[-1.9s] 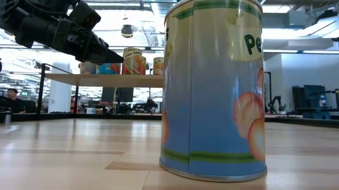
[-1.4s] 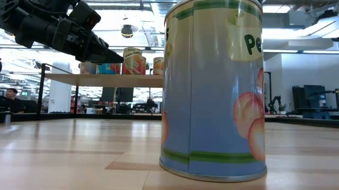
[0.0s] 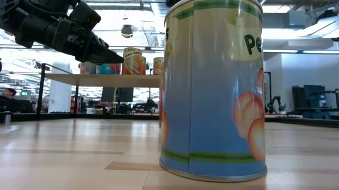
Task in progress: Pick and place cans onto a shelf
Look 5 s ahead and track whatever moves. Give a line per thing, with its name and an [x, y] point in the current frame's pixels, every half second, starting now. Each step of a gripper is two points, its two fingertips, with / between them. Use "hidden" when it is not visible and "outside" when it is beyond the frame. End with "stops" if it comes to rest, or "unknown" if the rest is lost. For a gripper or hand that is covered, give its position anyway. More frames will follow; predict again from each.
red and yellow corn can: [174, 103] [167, 77] [160, 51] [156, 46] [156, 55] [156, 60] [157, 61] [159, 62] stops
robot's left gripper: [123, 60]/[123, 60] [123, 60]/[123, 60] [123, 60]/[123, 60] [123, 60]/[123, 60] [123, 60]/[123, 60] [123, 60]/[123, 60] [123, 60]/[123, 60] [122, 60]/[122, 60] [122, 61]/[122, 61] [113, 46]/[113, 46] [121, 16]/[121, 16]
robot's right gripper: [174, 73]/[174, 73] [148, 9]/[148, 10] [155, 18]/[155, 18] [153, 36]/[153, 36] [154, 44]/[154, 44] [153, 44]/[156, 45] [151, 44]/[152, 44] [157, 60]/[157, 60] [155, 37]/[155, 37] [155, 36]/[155, 36] [196, 49]/[196, 49]

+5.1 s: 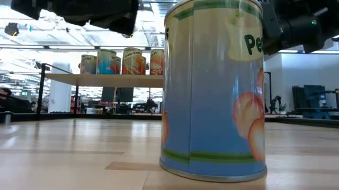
blue and yellow peaches can: [213, 89] [213, 89] [213, 89] [214, 89] [209, 84] [154, 64] [103, 49] [73, 51] [68, 42] [75, 47] [79, 58]
robot's left gripper: [125, 8]/[125, 8] outside outside/[142, 5] [178, 14]/[156, 21] [178, 32]/[174, 34] [149, 11]/[149, 11] [99, 18]/[99, 18] [71, 31]/[71, 31] [66, 25]/[66, 25] [80, 32]/[80, 32] [84, 46]/[84, 46]

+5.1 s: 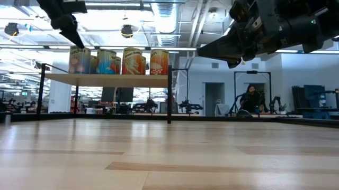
robot's left gripper: [83, 48]/[83, 48] [86, 50]/[86, 50] [85, 50]/[85, 50] [87, 49]/[87, 50] [86, 36]/[86, 36] [81, 25]/[81, 25] [86, 20]/[86, 20] [92, 14]/[92, 14] [98, 21]/[98, 21] [99, 38]/[99, 38] [96, 46]/[96, 46]
robot's right gripper: [199, 50]/[199, 50] [199, 50]/[199, 50] [199, 51]/[199, 51] [199, 51]/[199, 51] [199, 51]/[199, 51] [199, 50]/[199, 51] [196, 54]/[196, 55] [196, 53]/[196, 53] [221, 45]/[221, 45] [242, 53]/[242, 53] [253, 64]/[253, 64]

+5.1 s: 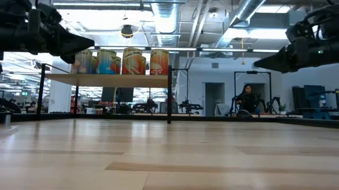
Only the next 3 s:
robot's left gripper: [94, 44]/[94, 44] [91, 49]/[91, 49] [91, 49]/[91, 49] [91, 49]/[91, 49] [92, 54]/[92, 54] stops
robot's right gripper: [255, 63]/[255, 63] [259, 53]/[259, 53] [258, 59]/[258, 60] stops

